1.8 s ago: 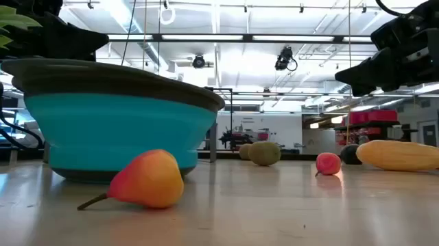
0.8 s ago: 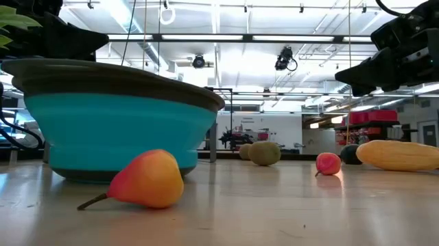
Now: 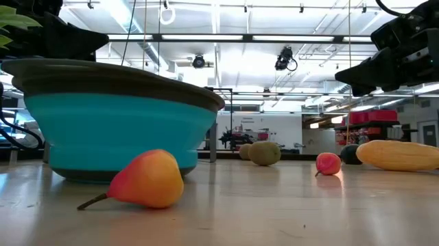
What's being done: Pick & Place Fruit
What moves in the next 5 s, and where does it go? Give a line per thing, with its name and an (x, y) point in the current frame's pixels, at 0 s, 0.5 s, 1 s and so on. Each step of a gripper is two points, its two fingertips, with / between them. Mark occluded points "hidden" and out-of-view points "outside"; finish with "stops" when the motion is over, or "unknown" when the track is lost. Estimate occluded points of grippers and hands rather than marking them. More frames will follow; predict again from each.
robot's left gripper: (107, 41)/(107, 41) (107, 41)/(107, 41) (107, 41)/(107, 41) (107, 41)/(107, 41) (107, 41)/(107, 41) (107, 41)/(107, 41) (107, 41)/(107, 41) (107, 40)/(106, 40) (106, 13)/(105, 12) (105, 1)/outside (107, 11)/(106, 9)
robot's right gripper: (335, 77)/(335, 77) (335, 77)/(335, 77) (335, 77)/(335, 77) (335, 77)/(335, 77) (335, 77)/(335, 77) (335, 77)/(335, 77) (335, 77)/(335, 77) (334, 69)/(334, 69) (352, 68)/(352, 68) (374, 71)/(374, 71) (351, 105)/(348, 106)

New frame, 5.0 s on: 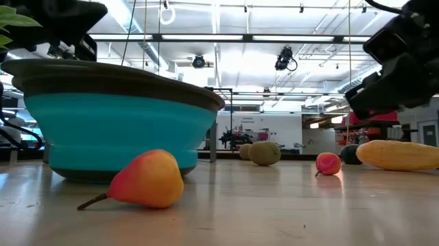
teal collapsible colander: (115, 120) (115, 120) (115, 120) (115, 120) (115, 120) (115, 120) (115, 120) (115, 120) (115, 120) (115, 120) (137, 100)
robot's left gripper: (107, 11)/(106, 9) (115, 31)/(111, 26) (120, 37)/(117, 32) (118, 35)/(114, 29) (143, 22)/(136, 9) (162, 50)/(158, 40) (113, 66)/(88, 62) (104, 60)/(67, 58) (89, 90)/(40, 93) (80, 104)/(27, 109) (67, 119)/(41, 124)
robot's right gripper: (351, 105)/(348, 106) (328, 142)/(318, 142) (326, 160)/(317, 155) (331, 161)/(320, 157) (324, 158)/(316, 154) (328, 158)/(319, 154) (328, 155)/(319, 152) (327, 151)/(318, 148) stops

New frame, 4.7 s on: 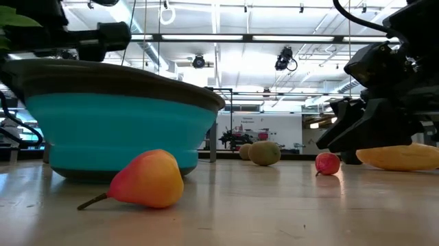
teal collapsible colander: (115, 120) (151, 87) (187, 54) (193, 25) (163, 18) (144, 38) (133, 55) (128, 61) (126, 67) (130, 70) (130, 70)
robot's left gripper: (92, 114)/(46, 124) (59, 120)/(51, 122) (111, 83)/(108, 85) (151, 1)/(149, 2) (132, 6)/(130, 5) (128, 19)/(127, 18) (121, 42)/(120, 42) (122, 45)/(121, 44) (112, 58)/(110, 58) (115, 55)/(112, 54) (125, 38)/(120, 34)

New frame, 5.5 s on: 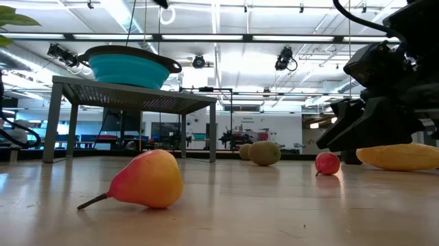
red and yellow pear: (145, 180) (145, 180) (145, 180) (145, 180) (145, 180) (146, 179) (147, 174) (149, 154) (166, 78) (165, 15) (147, 35)
robot's left gripper: (166, 10)/outside (177, 37)/(155, 10) (178, 44)/outside (169, 104)/(126, 75) (166, 172)/(124, 187) (174, 172)/(141, 190) (167, 186)/(141, 206) (160, 189)/(144, 201) (186, 76)/(179, 69) (172, 13)/(174, 11) (145, 38)/(148, 41)
robot's right gripper: (328, 149)/(318, 146) (323, 128)/(312, 127) (327, 126)/(315, 127) stops

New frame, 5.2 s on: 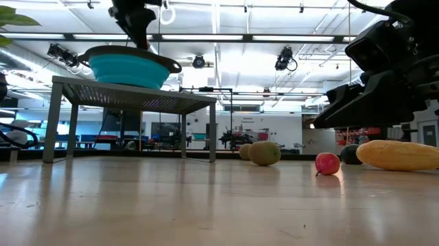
red pear: (328, 164) (328, 164) (328, 164) (328, 164) (326, 161) (319, 143) (312, 126) (292, 99) (233, 35) (228, 7) (228, 2)
robot's left gripper: (141, 48)/(145, 51) (139, 54)/(147, 56) (177, 27)/(185, 19) (193, 16)/outside (193, 26)/(198, 3) (191, 34)/(195, 16) (191, 34)/(195, 16) outside outside/(204, 25) outside/(217, 19) outside/(229, 20)
robot's right gripper: (327, 125)/(314, 126) (327, 125)/(314, 126) (324, 118)/(311, 118) (322, 144)/(308, 139) (329, 168)/(313, 160) (326, 175)/(312, 167) (323, 172)/(313, 167) (282, 90)/(276, 98) (220, 31)/(221, 47) outside/(216, 19) outside/(216, 14)

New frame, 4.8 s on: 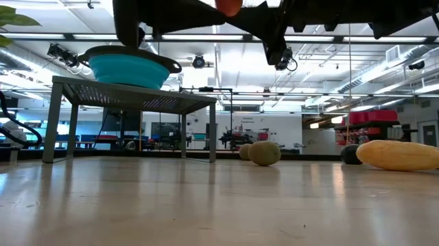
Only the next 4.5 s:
red pear: (228, 2) (228, 2) (227, 6) (227, 9) (226, 8) (227, 5) (227, 8) (221, 6) (214, 3) (206, 0)
robot's left gripper: outside/(225, 20) outside/(231, 21) outside/(234, 13) outside/(234, 11) outside/(233, 15) (237, 1)/(234, 15) (237, 3)/(234, 16) (232, 13)/(229, 24) (220, 3)/(219, 9) outside
robot's right gripper: outside/(216, 15) outside/(216, 14) outside/(216, 17) (216, 0)/(216, 21) outside/(216, 19) outside/(216, 17) (216, 0)/(216, 21) (217, 1)/(217, 30) (225, 15)/(224, 45) (284, 69)/(270, 89)

